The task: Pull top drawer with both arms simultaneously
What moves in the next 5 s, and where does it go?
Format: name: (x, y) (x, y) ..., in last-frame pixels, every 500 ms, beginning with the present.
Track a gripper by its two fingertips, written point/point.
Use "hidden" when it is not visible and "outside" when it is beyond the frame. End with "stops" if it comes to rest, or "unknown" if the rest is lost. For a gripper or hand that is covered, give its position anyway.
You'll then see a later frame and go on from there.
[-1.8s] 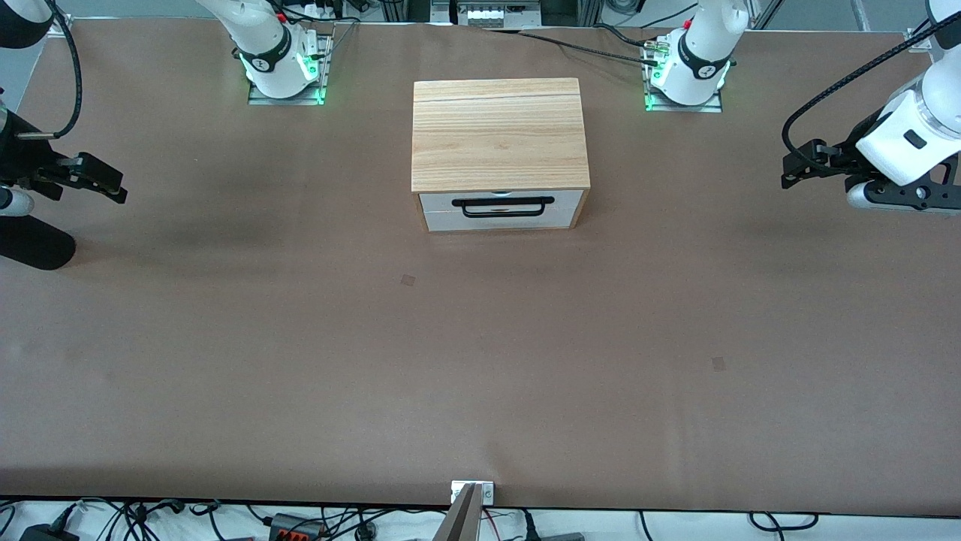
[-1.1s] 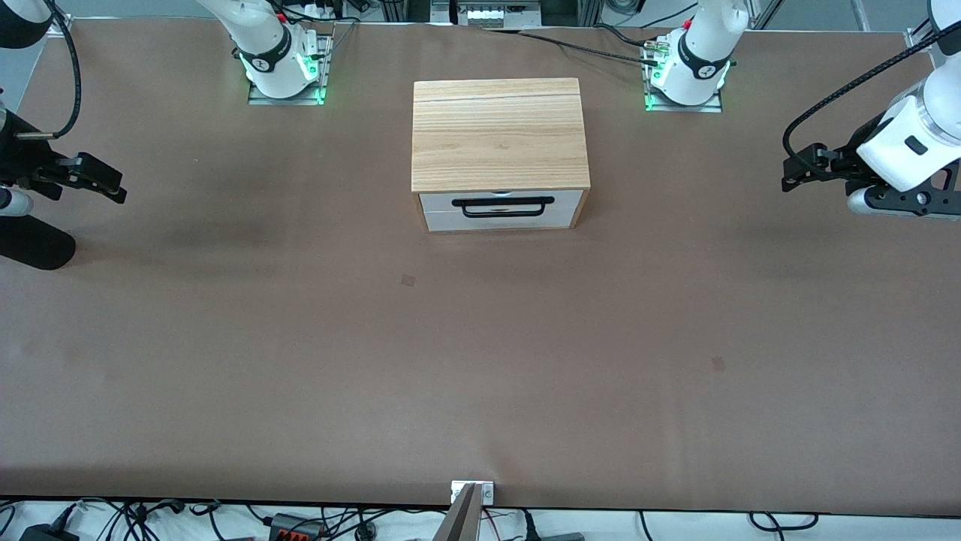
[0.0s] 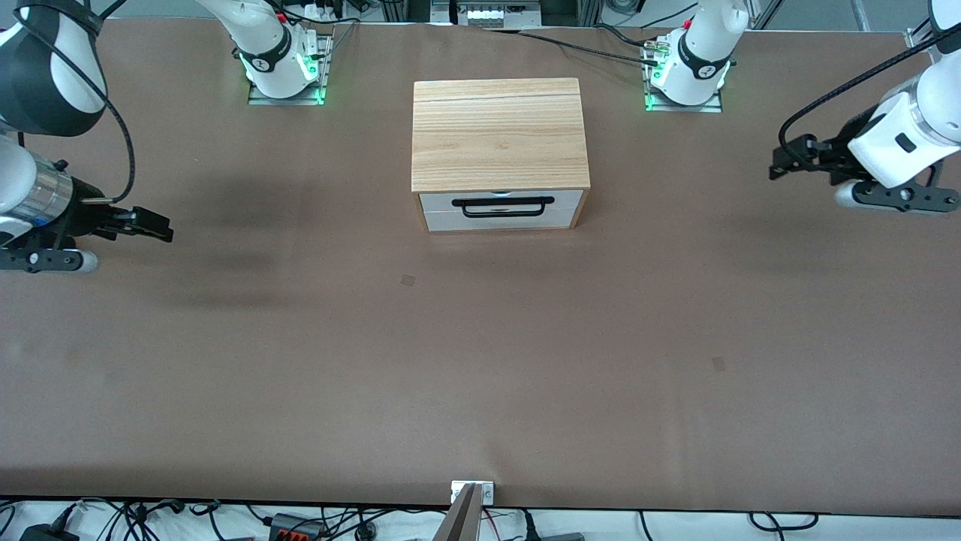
robot's left gripper: (773, 175)/(829, 181) (718, 139)/(762, 151) (676, 173)/(693, 189) (642, 209)/(638, 231) (588, 222)/(582, 245) (554, 209)/(549, 232) (540, 201)/(537, 217) (535, 203)/(533, 212) stops
robot's right gripper: (116, 235)/(167, 237) (138, 239)/(189, 238) (242, 249)/(280, 242) (325, 255)/(347, 244) (392, 260)/(397, 244) (440, 241)/(445, 222) (451, 231)/(456, 212) (467, 220)/(471, 205) (472, 215)/(475, 204) stops

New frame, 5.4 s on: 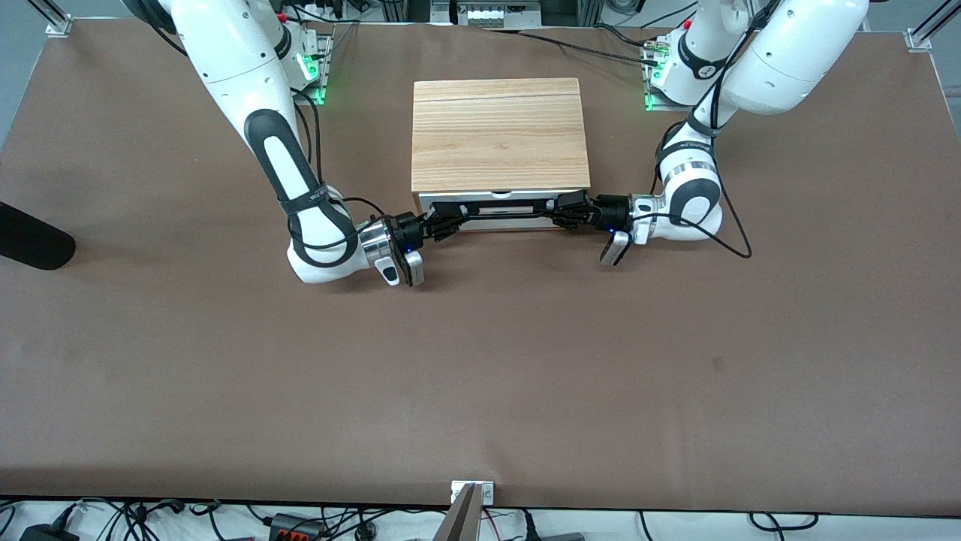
white-front wooden drawer with black handle: (500, 155) (500, 171) (502, 189) (502, 198) stops
robot's left gripper: (533, 207)/(532, 211) (534, 225)/(533, 229) (537, 247)/(536, 251) (542, 256)/(540, 263) (566, 259)/(559, 280) (573, 256)/(568, 282) (609, 258)/(611, 288) (673, 242)/(686, 266) (735, 222)/(769, 241) (777, 207)/(838, 218) (793, 208)/(852, 204)
robot's right gripper: (477, 212)/(477, 208) (477, 230)/(478, 226) (479, 252)/(480, 248) (479, 260)/(480, 257) (472, 272)/(475, 257) (468, 280)/(470, 262) (432, 297)/(438, 278) (366, 293)/(390, 283) (252, 284)/(289, 282) (166, 267)/(217, 269) (40, 249)/(102, 257)

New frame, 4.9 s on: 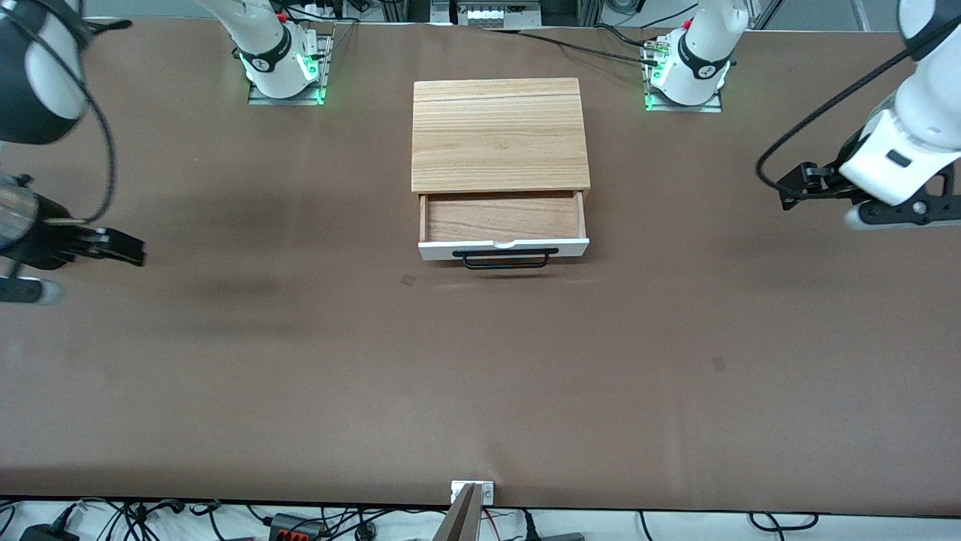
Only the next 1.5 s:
robot's right gripper: (74, 255)/(136, 259) (26, 246)/(87, 254) (31, 234)/(92, 242) (53, 205)/(111, 212)

